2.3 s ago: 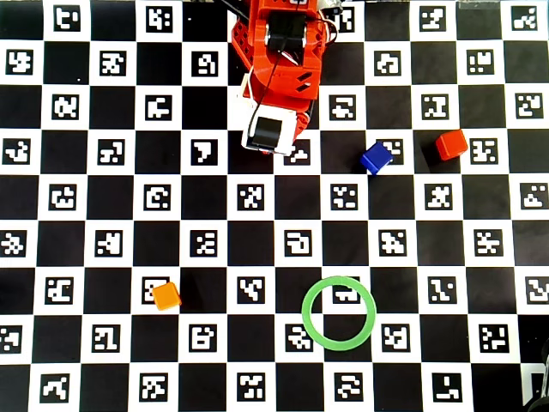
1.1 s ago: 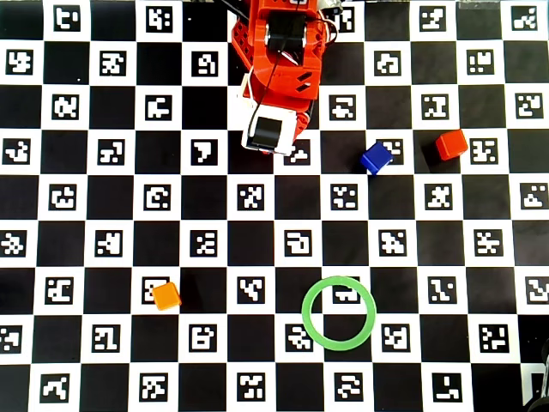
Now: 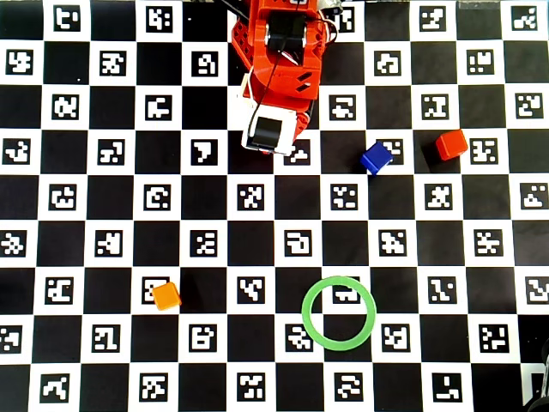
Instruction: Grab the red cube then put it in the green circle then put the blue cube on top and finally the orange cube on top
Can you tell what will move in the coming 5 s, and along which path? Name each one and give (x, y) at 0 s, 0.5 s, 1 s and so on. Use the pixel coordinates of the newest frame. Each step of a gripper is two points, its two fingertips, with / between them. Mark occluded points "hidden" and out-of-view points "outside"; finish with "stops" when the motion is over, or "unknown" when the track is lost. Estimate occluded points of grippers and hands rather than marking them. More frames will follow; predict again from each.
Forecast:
red robot gripper: (266, 153)/(268, 148) (268, 153)/(270, 148) (302, 148)/(291, 141) (382, 161)/(356, 123) (437, 159)/(406, 113) (483, 153)/(451, 106) (483, 165)/(453, 115) (475, 179)/(448, 126) (473, 183)/(447, 131) (469, 179)/(446, 132) (461, 169)/(446, 134)

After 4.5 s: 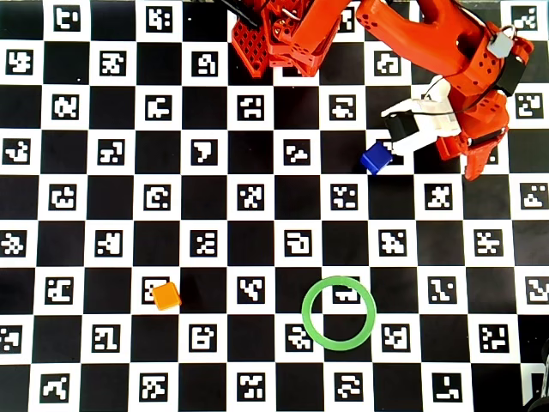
red robot gripper: (469, 179)/(446, 132) (461, 169)/(446, 134) (449, 169)/(440, 142) (424, 208)/(416, 181) (398, 247)/(391, 219) (376, 287)/(370, 259) (363, 322)/(357, 294) (349, 334)/(344, 306) (347, 337)/(341, 309) (341, 330)/(338, 302) (340, 341)/(338, 298)

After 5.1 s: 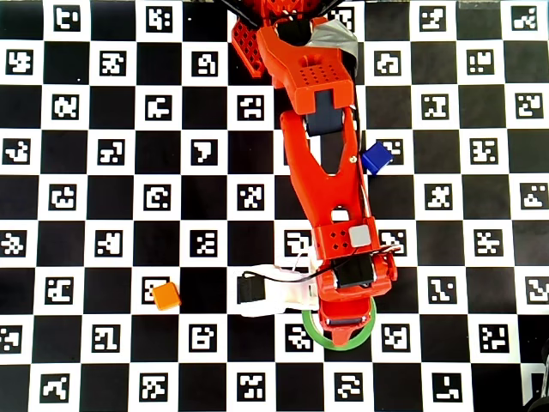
red robot gripper: (340, 344)/(338, 297) (344, 339)/(340, 277) (346, 319)/(341, 247) (337, 240)/(338, 174) (364, 183)/(364, 124) (382, 190)/(384, 130) (390, 193)/(394, 134) (385, 197)/(392, 139) (371, 205)/(386, 146) (356, 206)/(378, 148) (359, 191)/(376, 149)

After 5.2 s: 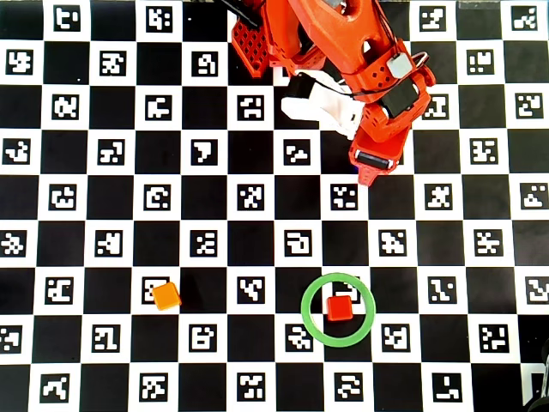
blue cube: (369, 161) (368, 163) (367, 170) (377, 195) (370, 250) (353, 282) hidden hidden hidden hidden hidden
red robot gripper: (364, 183)/(377, 150) (365, 181)/(374, 151) (365, 189)/(372, 158) (380, 214)/(380, 183) (380, 269)/(373, 238) (359, 306)/(353, 276) (354, 328)/(348, 297) (340, 334)/(337, 302) (344, 333)/(340, 301) stops

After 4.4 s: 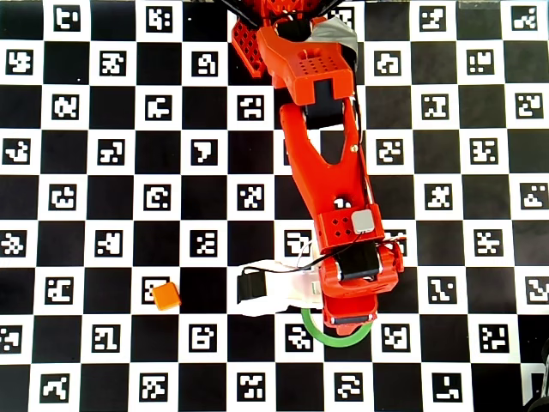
red robot gripper: (344, 331)/(340, 300) (343, 332)/(339, 297) (342, 332)/(339, 295) (342, 342)/(344, 284) (350, 303)/(345, 236) (261, 295)/(259, 228) (214, 311)/(198, 250) (193, 329)/(169, 275) (184, 332)/(162, 283) (180, 329)/(161, 286) (175, 327)/(161, 288)

